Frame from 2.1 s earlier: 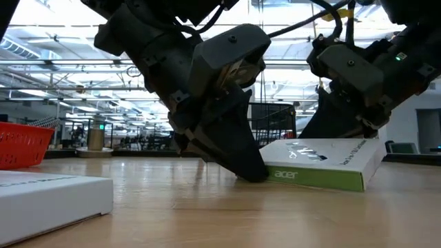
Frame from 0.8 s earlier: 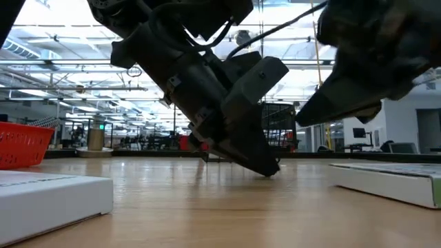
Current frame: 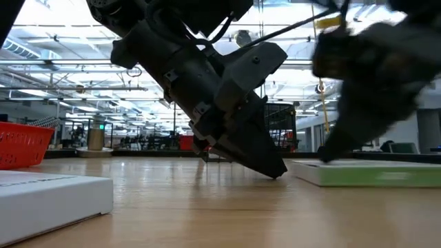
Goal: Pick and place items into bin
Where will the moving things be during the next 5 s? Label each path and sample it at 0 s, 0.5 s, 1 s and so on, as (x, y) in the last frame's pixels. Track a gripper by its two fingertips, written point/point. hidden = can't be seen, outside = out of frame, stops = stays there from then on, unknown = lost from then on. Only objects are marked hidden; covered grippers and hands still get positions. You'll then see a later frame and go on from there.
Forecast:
white and green Acer box: (369, 173) (332, 169) (332, 169) (331, 169) (323, 164) (312, 153) (308, 148) (304, 141) (299, 130) (296, 126) (291, 123)
robot's left gripper: (282, 171)/(285, 171) (276, 174)/(279, 174) (273, 175)/(276, 175) (272, 175)/(274, 174) (268, 177)/(271, 177) (266, 181)/(269, 181) (264, 186)/(266, 185) (261, 189)/(263, 188) (268, 184)/(270, 183) (271, 164)/(273, 163) (272, 151)/(274, 151)
robot's right gripper: (323, 167)/(323, 167) (280, 110)/(280, 110) (343, 141)/(343, 141) (368, 174)/(368, 174) (335, 151)/(335, 151) (329, 143)/(329, 143) (329, 141)/(329, 141) (312, 119)/(312, 119) (307, 109)/(307, 109) (308, 111)/(308, 111) (302, 101)/(302, 101)

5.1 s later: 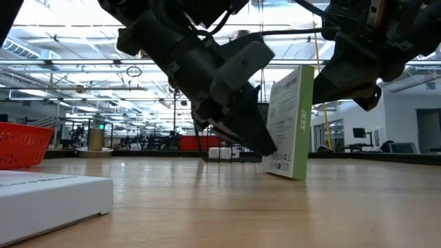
robot's left gripper: (273, 150)/(275, 150) (277, 146)/(279, 146) (275, 148)/(277, 147) (268, 153)/(271, 152) (251, 166)/(253, 166) (238, 153)/(240, 153) (230, 134)/(232, 134) (235, 78)/(236, 76) (178, 28)/(177, 24) (164, 26)/(162, 22) (160, 25)/(158, 20)
robot's right gripper: (302, 101)/(302, 101) (302, 101)/(302, 101) (301, 99)/(301, 99) (301, 99)/(301, 99) (317, 122)/(317, 122) (317, 117)/(317, 117) (308, 54)/(314, 74) (298, 23)/(309, 61) (290, 8)/(299, 53) (259, 20)/(281, 58) (262, 47)/(294, 69)

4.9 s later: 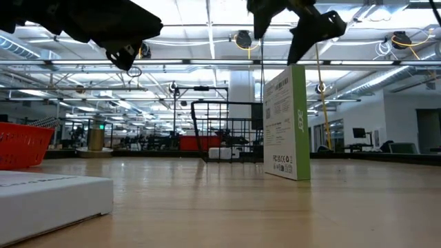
white and green Acer box: (287, 123) (287, 123) (287, 123) (287, 123) (307, 117) (322, 113) hidden hidden hidden hidden hidden
robot's left gripper: (161, 25)/(158, 20) (155, 22)/(152, 18) (153, 26)/(150, 21) (152, 27)/(149, 23) (151, 33)/(148, 29) (150, 44)/(148, 41) (149, 48)/(147, 44) (149, 50)/(146, 47) (151, 55)/(148, 51) stops
robot's right gripper: (256, 38)/(288, 64) (264, 50)/(295, 70) (247, 46)/(278, 68) (260, 81)/(292, 97) (282, 104)/(299, 113) (340, 81)/(343, 83) outside outside outside outside outside

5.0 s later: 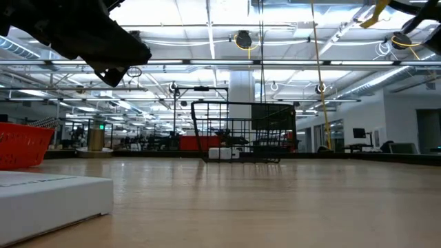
white and green Acer box: hidden hidden (440, 103) (435, 118) (430, 119) (425, 117) (423, 120) (427, 129) (430, 139) stops
orange plastic basket: hidden hidden (440, 146) (424, 150) (417, 151) (414, 151) stops
robot's left gripper: (149, 56)/(147, 52) (153, 58)/(151, 55) (151, 63)/(149, 60) (151, 63)/(149, 60) (151, 63)/(149, 59) (151, 63)/(149, 59) (151, 63)/(149, 60) (150, 64)/(148, 61) (146, 61)/(144, 57) (57, 40)/(51, 30) outside
robot's right gripper: outside outside outside (422, 92)/(423, 91) outside outside (429, 95)/(433, 93) (426, 82)/(434, 79) outside (231, 57)/(233, 88) (166, 71)/(166, 72)

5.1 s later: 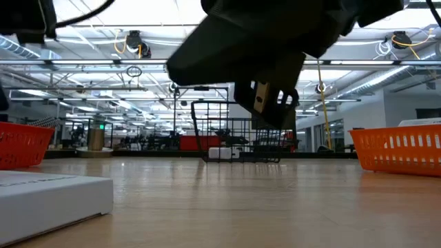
white and green Acer box: (34, 202) (34, 202) (41, 202) (110, 167) (134, 152) (115, 180) (107, 192) (104, 192) (96, 193) (109, 173) (117, 142)
robot's left gripper: outside outside outside (37, 198)/(37, 197) (155, 151)/(155, 149) (175, 167)/(175, 167) (124, 142)/(124, 140) (78, 179)/(78, 179) (114, 194)/(114, 193) (132, 190)/(132, 188) (143, 184)/(144, 182)
robot's right gripper: (165, 80)/(165, 80) (131, 185)/(131, 185) (99, 229)/(99, 229) (165, 142)/(165, 142) (162, 117)/(162, 117) (195, 145)/(195, 145) (182, 111)/(182, 111) (222, 185)/(222, 185) (172, 211)/(172, 211) (154, 168)/(154, 168) (149, 147)/(149, 147)

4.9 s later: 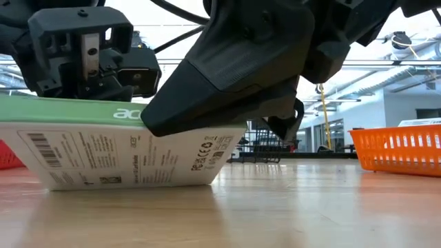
white and green Acer box: (118, 143) (112, 136) (112, 131) (118, 131) (120, 132) (122, 132) (123, 132) (124, 132) (126, 132) (165, 111) (260, 61)
robot's left gripper: (143, 184)/(143, 183) (149, 179)/(149, 179) (162, 170)/(163, 168) (179, 159)/(180, 158) (174, 167)/(175, 165) (170, 172)/(171, 171) (170, 173)/(171, 172) (170, 174)/(171, 172) (170, 174)/(171, 172) (180, 162)/(181, 160) (199, 95)/(200, 92)
robot's right gripper: (149, 148)/(149, 148) (142, 129)/(142, 129) (140, 126)/(140, 126) (144, 135)/(144, 135) (141, 133)/(141, 133) (138, 121)/(138, 121) (176, 49)/(176, 50) (172, 66)/(176, 76) (170, 104)/(172, 106) (177, 99)/(177, 100) (253, 13)/(253, 16)

